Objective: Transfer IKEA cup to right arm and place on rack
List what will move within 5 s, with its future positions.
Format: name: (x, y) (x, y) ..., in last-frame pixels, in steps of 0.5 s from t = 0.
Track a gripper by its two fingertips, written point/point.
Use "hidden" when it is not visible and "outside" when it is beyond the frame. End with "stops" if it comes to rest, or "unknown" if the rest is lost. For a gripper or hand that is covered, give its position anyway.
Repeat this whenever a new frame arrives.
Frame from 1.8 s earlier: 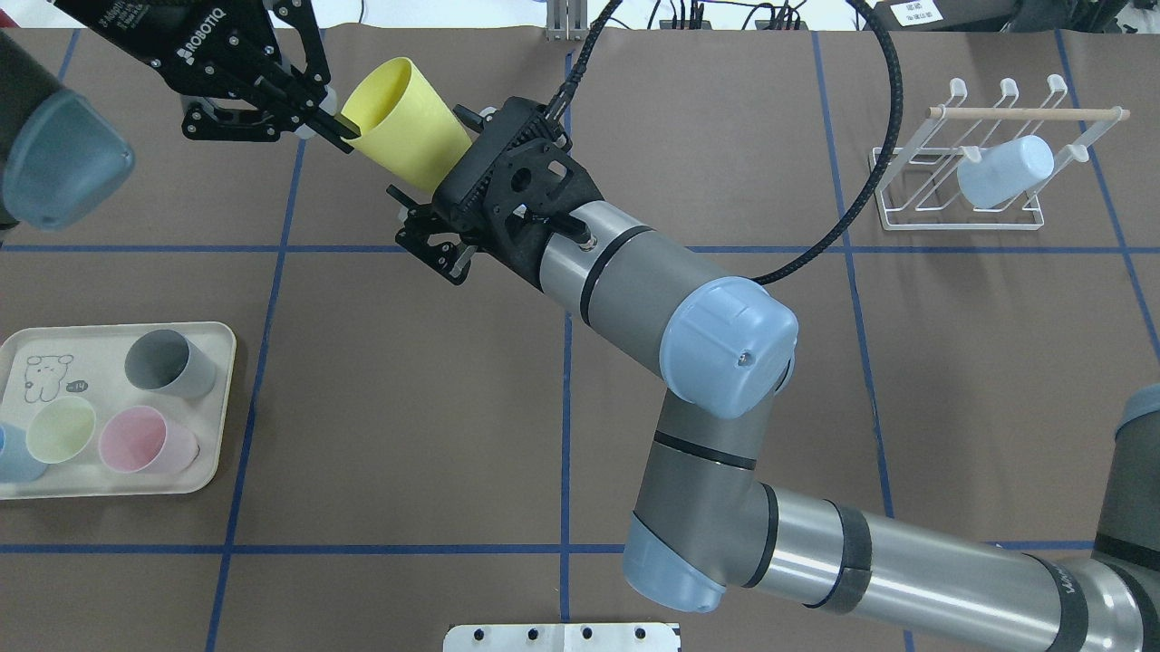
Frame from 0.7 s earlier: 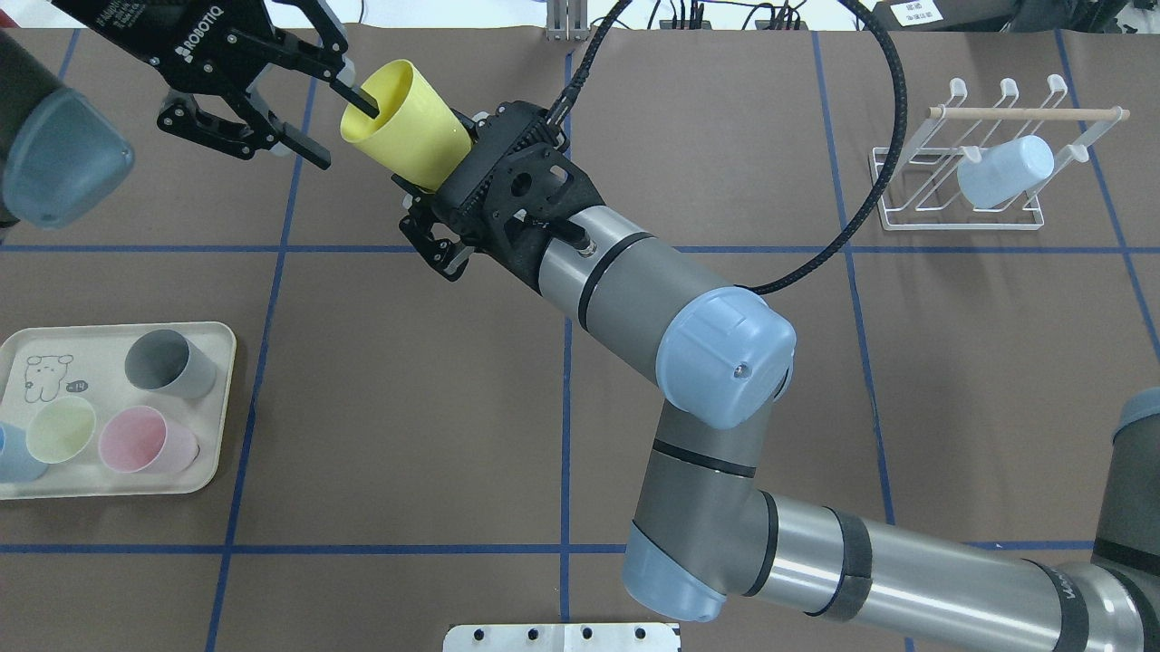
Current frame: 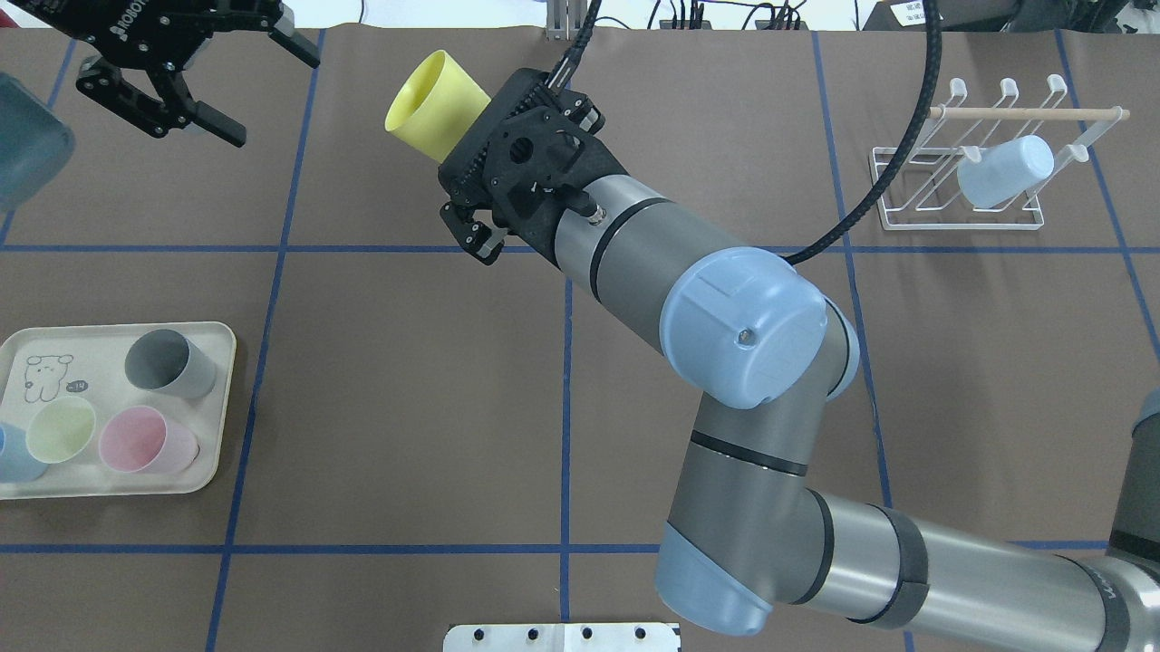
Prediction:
yellow cup: (448, 112) (553, 87) (692, 65) (811, 41) (914, 25) (986, 14) hidden hidden hidden (1061, 34) (1056, 40)
robot's left gripper: (248, 136)/(314, 66) (171, 134)/(234, 97) (52, 135)/(119, 132) outside/(52, 156) outside/(8, 161) outside/(0, 166) outside/(1, 168) outside/(2, 169) stops
robot's right gripper: (451, 168)/(496, 111) (550, 134)/(587, 74) (696, 106)/(718, 43) (837, 58)/outside (978, 0)/outside outside outside (1098, 15)/outside (1093, 33)/(1047, 4) (1087, 43)/(1041, 15) (1083, 50)/(1038, 24)

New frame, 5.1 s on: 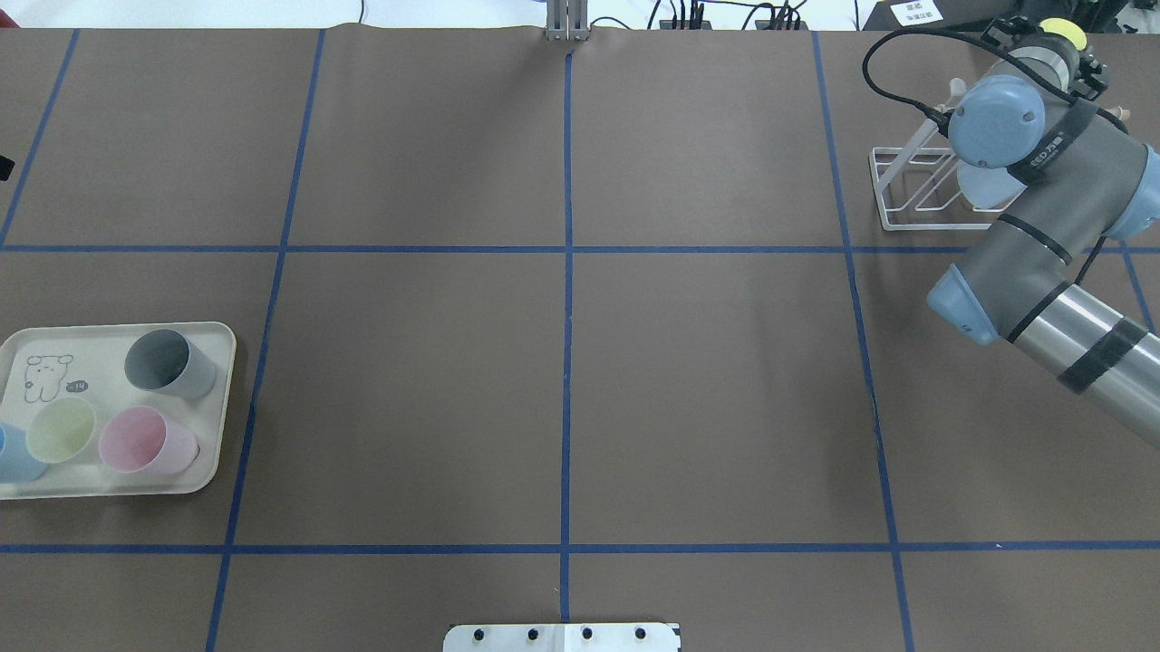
yellow cup: (1055, 42) (1048, 44) hidden hidden hidden (990, 101) (990, 101) (990, 101) (990, 101) (990, 101) hidden
robot's left gripper: outside/(8, 172) outside/(8, 172) outside/(8, 173) outside/(8, 173) outside/(8, 171) outside/(0, 164) outside/(35, 186) (66, 234)/(133, 246) (87, 281)/(152, 294) (90, 314)/(157, 325) (86, 337)/(152, 347)
robot's right gripper: (1081, 52)/(1036, 25) (1072, 54)/(1029, 27) (1073, 58)/(1018, 24) (1071, 53)/(1010, 14) (1044, 45)/outside (997, 93)/(996, 13) (906, 126)/(952, 50) (831, 142)/(892, 88) (754, 192)/(817, 148) (732, 205)/(797, 159) (729, 212)/(793, 166)

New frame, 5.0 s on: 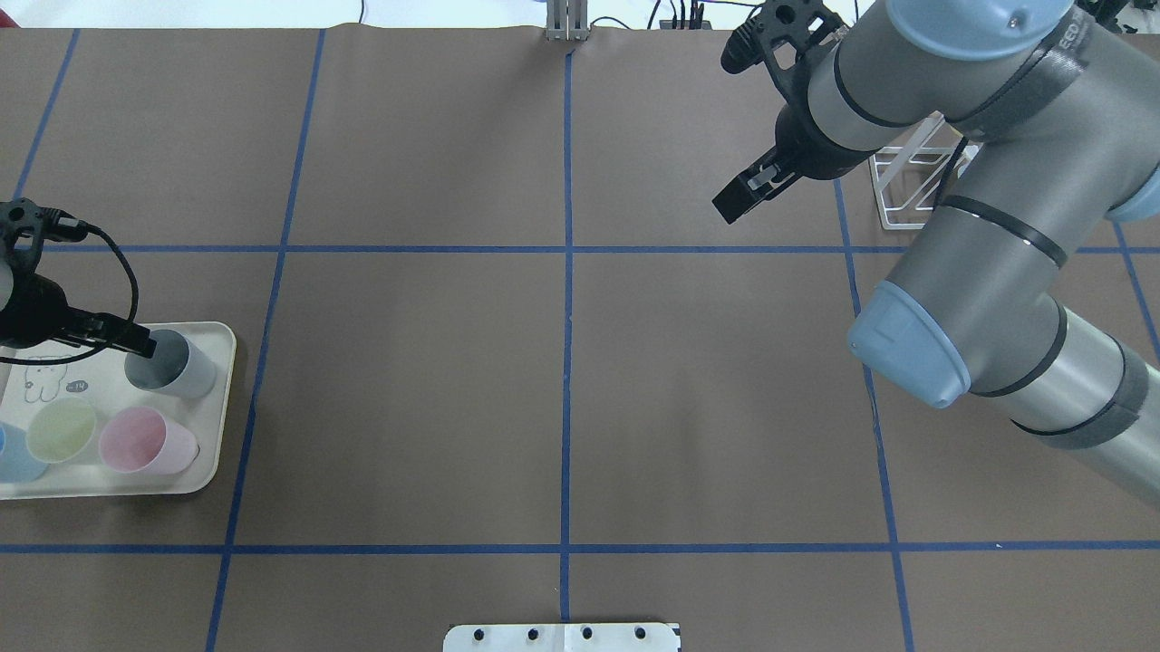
gray cup: (172, 364) (172, 364) (172, 364) (173, 365) (207, 324) (256, 263) (305, 202) (347, 157) (387, 121) (426, 85) (424, 83)
robot's left gripper: (87, 337)/(153, 346) (102, 349)/(150, 357) (116, 353)/(150, 358) (137, 356)/(139, 356) (125, 329)/(126, 329) (151, 259)/(152, 259) (242, 213)/(243, 213) (322, 152)/(323, 151) (359, 120)/(360, 119) (380, 103)/(381, 102) (383, 106)/(385, 104)
robot's right gripper: (729, 212)/(794, 166) (726, 218)/(790, 171) (726, 219)/(789, 172) (724, 219)/(788, 172) (721, 214)/(785, 165) (703, 212)/(767, 159) (633, 200)/(695, 142) (556, 190)/(616, 131) (523, 189)/(585, 127) (484, 201)/(549, 137) (458, 208)/(525, 139)

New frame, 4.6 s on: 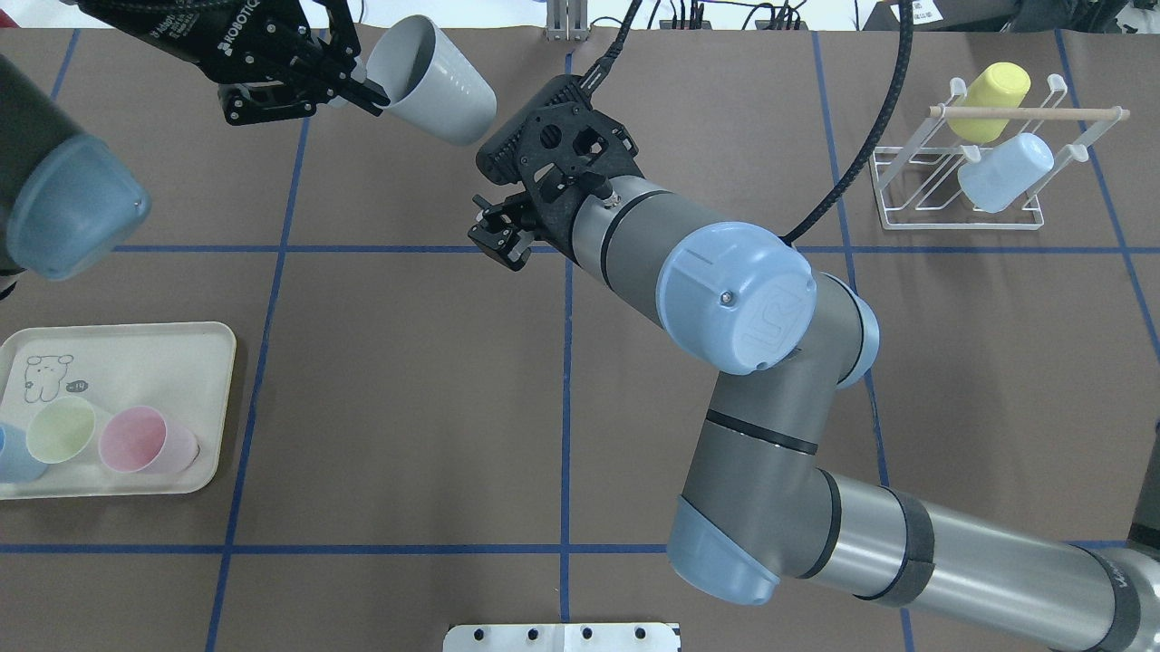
gray cup: (431, 80) (423, 83) (415, 87) (413, 89) (425, 95) (433, 102) (446, 119) (458, 137) (466, 148) stops
robot's left gripper: (381, 103)/(382, 101) (384, 108)/(385, 106) (365, 113)/(367, 111) (356, 107)/(358, 106) (368, 112)/(369, 111) (377, 119)/(378, 118) (395, 138)/(396, 136) (403, 148)/(404, 147) (409, 158)/(410, 157) stops
robot's right gripper: (482, 202)/(547, 137) (454, 210)/(520, 139) (454, 209)/(521, 137) (455, 207)/(524, 135) (456, 205)/(526, 133) (454, 208)/(522, 135) (451, 207)/(520, 133) (449, 206)/(518, 131) (447, 206)/(517, 131) (448, 204)/(513, 134) (451, 197)/(510, 134)

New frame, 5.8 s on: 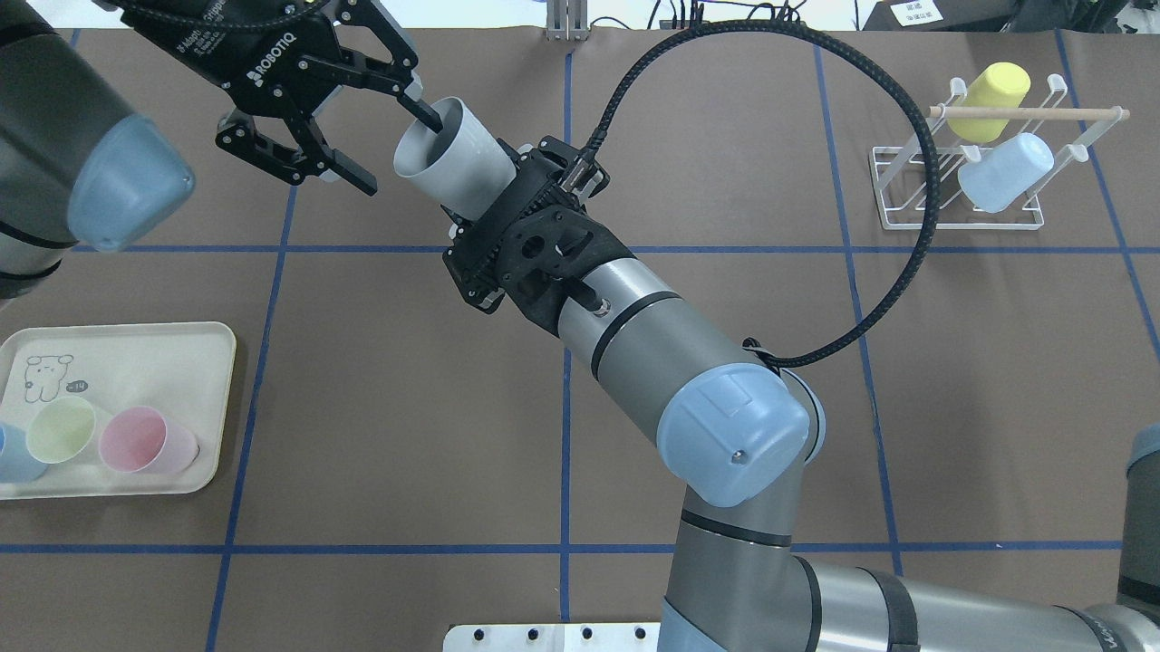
gray cup: (462, 163) (469, 158) (510, 129) (583, 103) (655, 77) (718, 60) (817, 45) (912, 27) hidden hidden hidden
robot's left gripper: (380, 182)/(435, 128) (326, 142)/(401, 60) (242, 95)/(310, 22) (154, 111)/(215, 69) (52, 123)/(115, 109) outside/(28, 114) outside outside outside outside outside
robot's right gripper: (452, 204)/(497, 150) (454, 201)/(501, 148) (500, 174)/(549, 129) (556, 149)/(602, 105) (636, 126)/(678, 77) (711, 111)/(746, 55) (830, 88)/(848, 24) (938, 39)/outside outside outside outside

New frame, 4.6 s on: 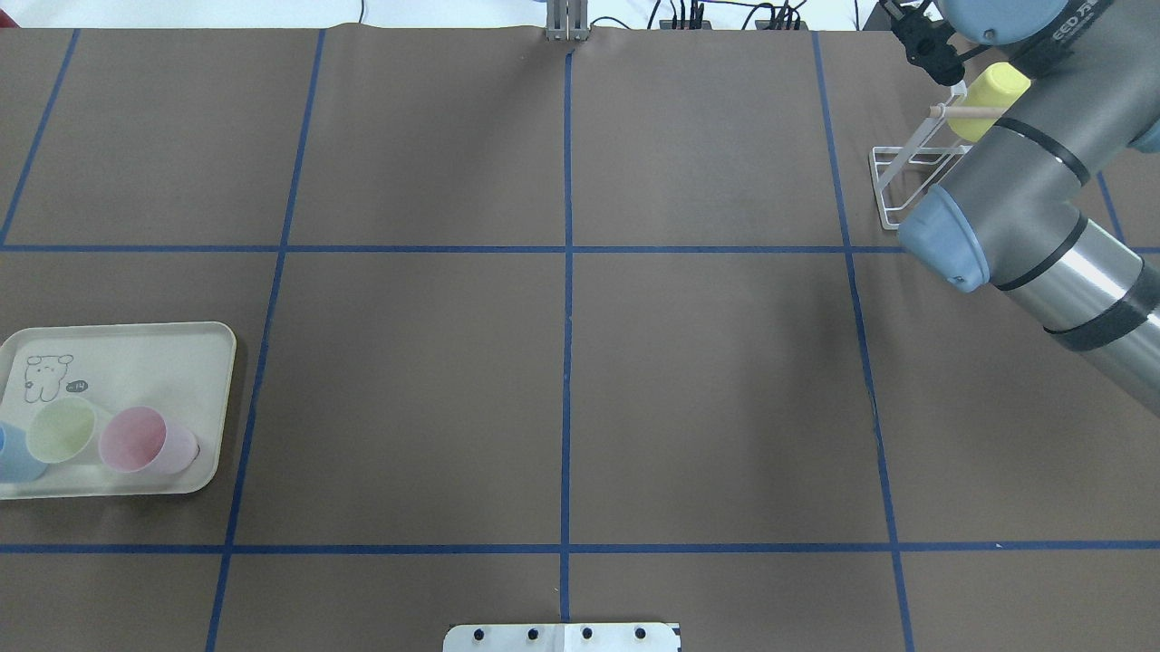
gray cup: hidden hidden hidden hidden (1007, 30) (998, 35) hidden hidden hidden (939, 107) (939, 107)
robot's right gripper: outside (1030, 2)/outside (1035, 8)/outside (1031, 27)/outside (1032, 38)/(992, 8) (1023, 43)/(983, 13) (1017, 48)/(975, 16) (1021, 54)/(963, 12) (1003, 44)/outside (950, 72)/outside (859, 107)/(898, 32)

